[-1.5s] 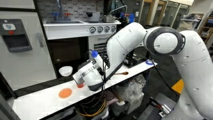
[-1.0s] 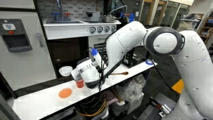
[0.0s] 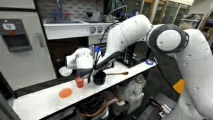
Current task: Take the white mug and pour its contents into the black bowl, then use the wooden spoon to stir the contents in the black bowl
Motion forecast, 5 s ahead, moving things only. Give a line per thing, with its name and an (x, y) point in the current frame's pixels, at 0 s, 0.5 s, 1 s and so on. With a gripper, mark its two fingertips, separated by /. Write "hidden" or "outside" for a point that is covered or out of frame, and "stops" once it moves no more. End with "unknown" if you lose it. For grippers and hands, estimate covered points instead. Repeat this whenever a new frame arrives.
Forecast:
white translucent mug: (109, 66) (109, 64) (110, 63) (113, 63) (115, 63) (117, 63) (117, 63) (118, 63) (118, 64) stops
gripper: (110, 62)/(110, 63) (110, 62)/(110, 63) (110, 60)/(110, 61) (113, 58)/(113, 59) (118, 59)/(117, 60) (123, 62)/(122, 62) (125, 63)/(124, 63) (124, 64)/(123, 64) (124, 66)/(123, 66) (123, 67)/(122, 67) (122, 67)/(121, 67)

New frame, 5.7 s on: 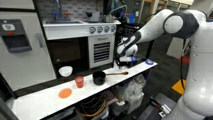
gripper: (120, 68)/(120, 69) (120, 69)/(120, 69) (120, 70)/(120, 70) (120, 71)/(120, 71) (122, 71)/(119, 71) (123, 69)/(117, 70) (127, 67)/(119, 69) (126, 63)/(120, 66) (120, 63)/(116, 67) (117, 65)/(117, 69) (117, 65)/(117, 69)

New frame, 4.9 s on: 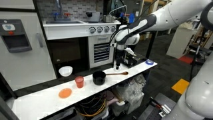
gripper: (117, 65)/(117, 69) (115, 65)/(116, 69) (113, 65)/(115, 70) (113, 67)/(115, 72) (113, 68)/(115, 74) (113, 70)/(115, 76) (113, 71)/(116, 76) (115, 70)/(117, 76) stops

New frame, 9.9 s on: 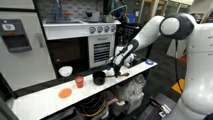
wooden spoon: (117, 76) (116, 76) (116, 75) (114, 72) (111, 68) (107, 63) (103, 59) (99, 55) (96, 53) (96, 58) (97, 62)
black bowl: (99, 78) (98, 84) stops
gripper: (115, 75)/(116, 77) (115, 76)/(116, 77) (116, 76)/(116, 76) (115, 73)/(116, 73) (114, 69)/(114, 69) (109, 63)/(110, 64) (105, 59)/(105, 60) (101, 56)/(101, 57) (96, 55)/(97, 56) (98, 61)/(99, 62) (98, 65)/(99, 66)

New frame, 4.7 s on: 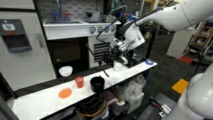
wooden spoon: (98, 61) (96, 63) (93, 66) (91, 68) (90, 69) (90, 68) (89, 68) (89, 67) (89, 68) (89, 70) (90, 71)
gripper: (99, 64)/(99, 65) (97, 66)/(98, 67) (95, 69)/(95, 70) (92, 71)/(92, 72) (91, 71)/(92, 72) (91, 71)/(92, 72) (90, 70)/(91, 71) (89, 69)/(90, 70) (89, 70)/(90, 71) (89, 72)/(90, 73) (90, 73)/(91, 74)

